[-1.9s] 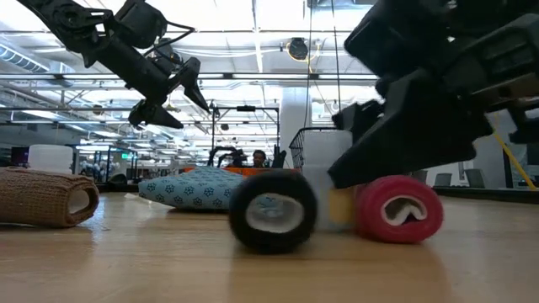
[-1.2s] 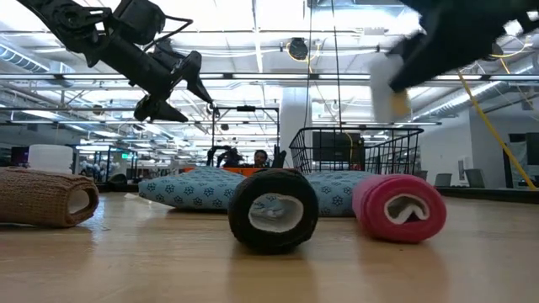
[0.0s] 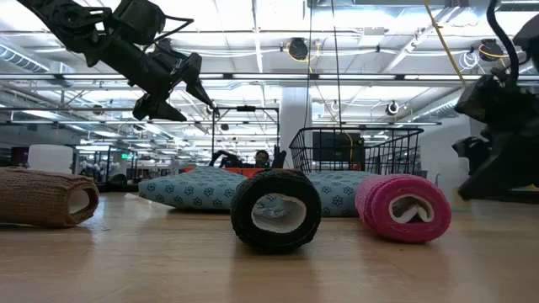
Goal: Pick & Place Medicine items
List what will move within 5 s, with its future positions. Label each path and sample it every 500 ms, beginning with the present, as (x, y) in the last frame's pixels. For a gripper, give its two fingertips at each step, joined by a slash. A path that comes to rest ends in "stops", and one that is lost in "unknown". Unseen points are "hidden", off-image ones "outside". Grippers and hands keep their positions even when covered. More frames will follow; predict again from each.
white plastic medicine bottle: (447, 174) (445, 174) (443, 173) (443, 173) (442, 170) (420, 155) (376, 148) (357, 163) stops
robot's left gripper: (190, 121)/(213, 104) (190, 121)/(213, 104) (190, 120)/(213, 103) (190, 120)/(213, 103) (194, 120)/(215, 101) (224, 72)/(239, 48) (274, 67)/(285, 48) (335, 113)/(344, 101) (349, 143)/(364, 135) (355, 146)/(371, 141) (355, 151)/(365, 151)
robot's right gripper: (459, 191)/(443, 190) (485, 225)/(469, 221) (471, 214)/(460, 212) (467, 215)/(455, 213) (457, 211)/(449, 209) (409, 164)/(402, 164) (370, 160)/(364, 159) (358, 189)/(353, 186) stops

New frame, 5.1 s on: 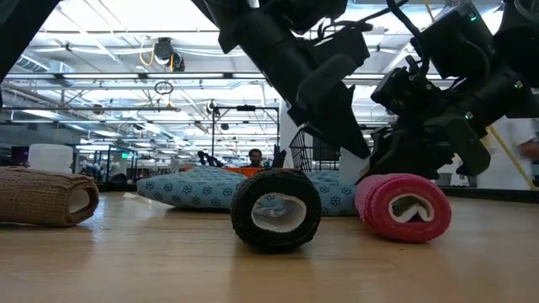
white plastic medicine bottle: (355, 163) (355, 163) (318, 138) (282, 113) (248, 97) (225, 122) (224, 150) (223, 169) (222, 177) hidden hidden
robot's left gripper: (357, 150)/(367, 149) (359, 149)/(367, 148) (354, 131)/(359, 130) (302, 68)/(305, 64) (248, 88)/(253, 84) (224, 115)/(232, 113) (225, 149)/(234, 147) (224, 170)/(233, 168) (225, 176)/(235, 175) (222, 177)/(240, 174) (223, 163)/(246, 158)
robot's right gripper: (358, 189)/(353, 186) (358, 190)/(353, 187) (353, 181)/(347, 179) (355, 176)/(348, 176) (359, 181)/(353, 181) (356, 177)/(350, 177) stops

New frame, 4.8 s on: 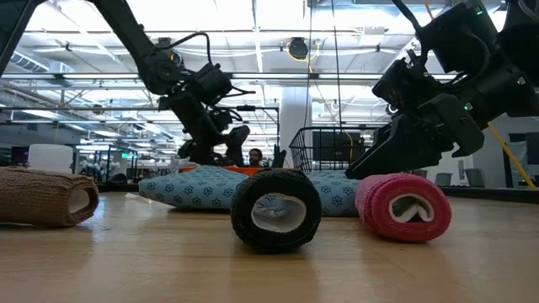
orange tray: (236, 178) (236, 178) (236, 178) (236, 178) (236, 178) (237, 178) (245, 178) (251, 178) stops
robot's left gripper: (222, 173)/(245, 169) (225, 139)/(246, 130) (153, 149)/(180, 151) (161, 172)/(189, 166) (175, 166)/(202, 158) (159, 165)/(188, 162) (157, 182)/(187, 181) (167, 180)/(196, 176) (188, 115)/(208, 98) (171, 40)/(173, 15) (155, 54)/(149, 28)
robot's right gripper: (354, 174)/(349, 175) (354, 174)/(349, 175) (355, 176)/(350, 176) (355, 175)/(350, 176) (355, 174)/(349, 175) (355, 174)/(350, 175) (355, 174)/(350, 175) (355, 176)/(350, 176) (354, 172)/(349, 174) (348, 163)/(343, 165) (348, 162)/(343, 164)

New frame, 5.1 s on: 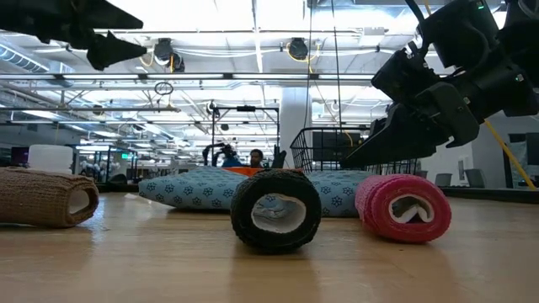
pink bandage roll: (403, 208) (403, 208) (403, 208) (403, 208) (396, 209) (365, 177) (324, 122) (302, 92) (306, 95) (304, 94) (300, 90)
robot's left gripper: (151, 53)/(146, 27) (149, 58)/(146, 27) (149, 52)/(147, 17) (157, 73)/(160, 41) (166, 78)/(172, 47) (168, 86)/(175, 54) (191, 80)/(197, 45) (249, 86)/(259, 64) (284, 81)/(292, 61) (285, 68)/(293, 42) (283, 75)/(296, 52)
robot's right gripper: (348, 162)/(343, 164) (348, 162)/(343, 164) (341, 152)/(338, 155) (355, 107)/(319, 119) (421, 194)/(360, 184) (408, 217)/(368, 205) (335, 103)/(329, 99) (312, 97)/(314, 96) (316, 106)/(317, 104) (315, 104)/(317, 103) (310, 95)/(312, 95)

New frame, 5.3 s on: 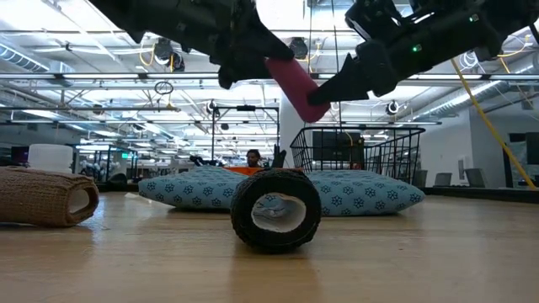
pink bandage roll: (298, 88) (287, 51) (284, 0) (281, 3) (283, 1) (284, 0) (285, 0) (284, 1) (277, 7) (277, 18) (276, 26)
robot's left gripper: (288, 72)/(294, 55) (278, 34)/(280, 26) outside outside outside outside outside (265, 8)/outside (243, 18)/outside (266, 41)/(267, 19) (271, 12)/outside
robot's right gripper: (310, 97)/(311, 97) (324, 89)/(326, 92) (324, 63)/(327, 72) (307, 6)/(307, 24) outside/(307, 9) outside/(307, 10) outside/(307, 5) (307, 0)/(307, 3) (306, 7)/(306, 10) (306, 23)/(306, 25) (305, 30)/(305, 32)

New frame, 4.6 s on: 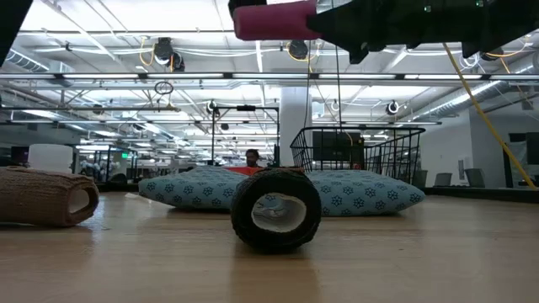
pink bandage roll: (277, 20) (276, 28) (276, 29) (270, 24) (266, 41) (266, 77) (265, 114) (272, 148) (286, 161) (285, 163) hidden
robot's left gripper: (266, 40)/(266, 18) (274, 21)/outside (277, 44)/(282, 24) (274, 38)/(276, 34) (255, 42)/(257, 41) (236, 117)/(240, 115) (266, 114)/(269, 112) (273, 146)/(277, 144) (287, 161)/(291, 159) (282, 164)/(292, 157) (280, 166)/(296, 155)
robot's right gripper: (306, 24)/(306, 26) (305, 29)/(305, 31) (305, 30)/(305, 32) (305, 30)/(304, 36) (326, 20)/(325, 30) (346, 14)/(343, 23) (345, 16)/(343, 23) (348, 10)/(345, 18) stops

